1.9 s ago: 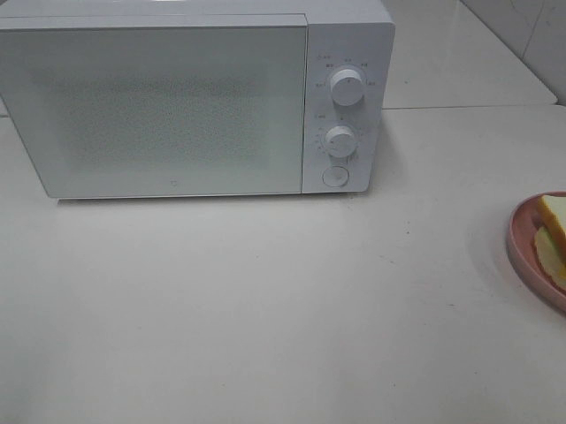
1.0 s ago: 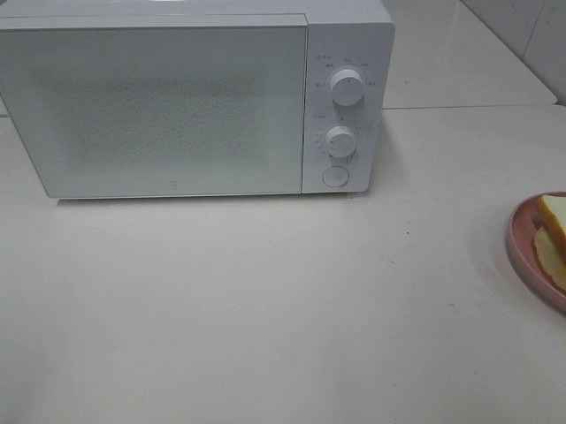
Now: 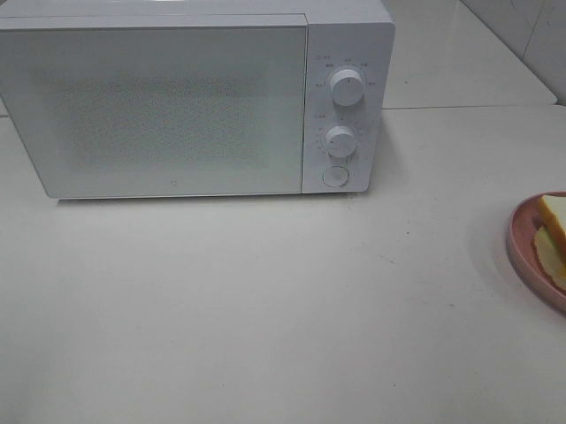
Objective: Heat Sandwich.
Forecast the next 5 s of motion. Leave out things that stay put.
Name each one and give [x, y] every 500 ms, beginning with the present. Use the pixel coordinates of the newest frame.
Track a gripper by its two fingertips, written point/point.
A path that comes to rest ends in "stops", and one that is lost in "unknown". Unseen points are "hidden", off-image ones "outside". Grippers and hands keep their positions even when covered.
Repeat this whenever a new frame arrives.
black robot gripper: outside outside outside [549, 105]/[553, 100] [509, 95]/[515, 90] [478, 107]/[483, 102] [441, 131]/[445, 126] [405, 163]/[410, 158] [384, 187]/[389, 182] [370, 203]/[374, 198] [347, 200]/[351, 195]

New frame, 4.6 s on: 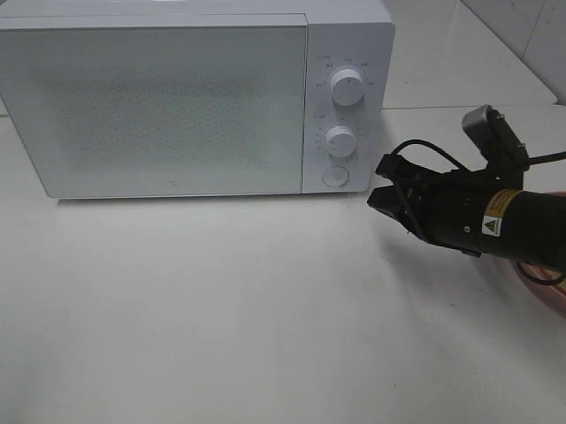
black robot gripper: [368, 203]/[372, 198] [341, 199]/[346, 194] [330, 191]/[335, 186] [333, 190]/[337, 185] [335, 190]/[339, 186] [334, 187]/[338, 183] [333, 184]/[337, 180] [331, 182]/[336, 178] stops

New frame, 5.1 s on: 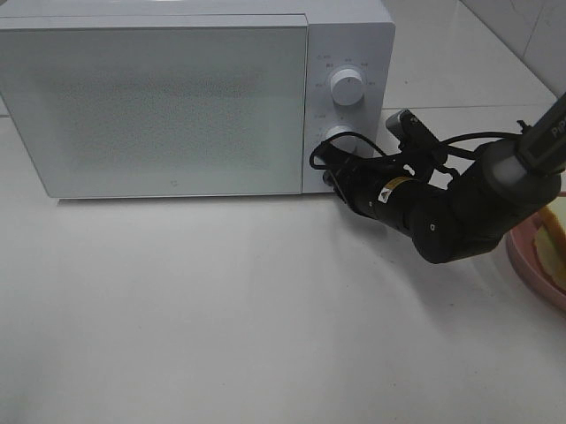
white microwave door: [162, 110] [121, 151] [80, 192] [55, 216] stops
black robot gripper: [328, 179]/[333, 177] [328, 180]/[334, 177] [329, 180]/[334, 177] [338, 178]/[343, 175] [359, 174]/[364, 170] [377, 163]/[381, 159] [403, 156]/[408, 152] [422, 158]/[450, 154] [465, 163]/[540, 155] [482, 206]/[552, 199] [482, 240]/[548, 234]

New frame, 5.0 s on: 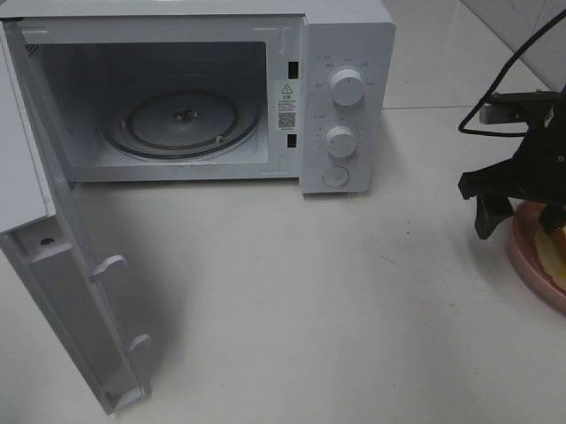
pink plate with sandwich: [564, 252] [564, 252] [564, 252] [564, 252] [564, 252] [564, 245] hidden hidden [564, 216] [519, 220] [447, 212]
black robot gripper: [482, 238]/[548, 232] [481, 255]/[542, 249] [484, 263]/[535, 257] [495, 268]/[527, 262] [518, 269]/[530, 262] [530, 263]/[541, 256] [552, 243]/[562, 237] [563, 238]/[564, 230] [557, 230]/[560, 214] [505, 218]/[508, 193] [458, 194]/[460, 165]

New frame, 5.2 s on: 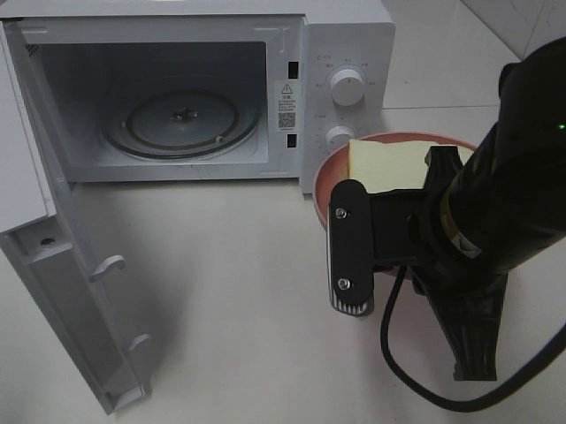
pink plate with sandwich: [411, 206] [314, 196] [275, 239] [229, 224] [207, 175] [190, 143] [186, 115] [190, 102] [194, 100] [194, 97] [195, 104]
black robot gripper: [439, 181]/[440, 150] [354, 183]/[348, 149] [319, 218]/[310, 185] [270, 201]/[261, 170] [240, 152]/[233, 124] [217, 123]/[211, 98] [203, 101]/[197, 77] [205, 90]/[201, 69] [209, 90]/[204, 69] [209, 87]/[204, 66] [210, 97]/[205, 75]

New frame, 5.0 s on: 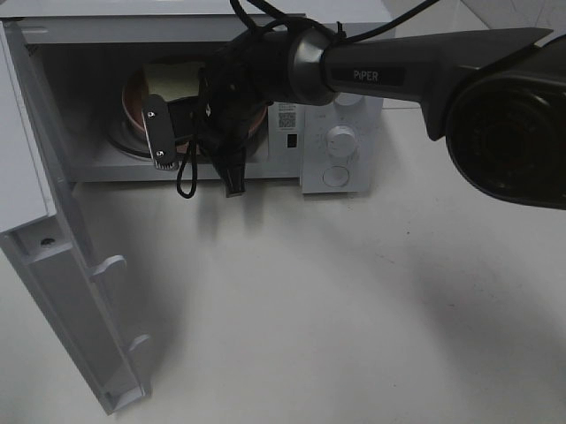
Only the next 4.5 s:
pink plate with sandwich: [195, 104] [196, 114] stops
black robot gripper: [210, 97]/[205, 75] [211, 124]/[210, 79] [217, 149]/[218, 57] [224, 159]/[230, 53] [232, 175]/[243, 57] [241, 191]/[256, 61] [319, 196]/[342, 60] [434, 176]/[451, 58] outside outside

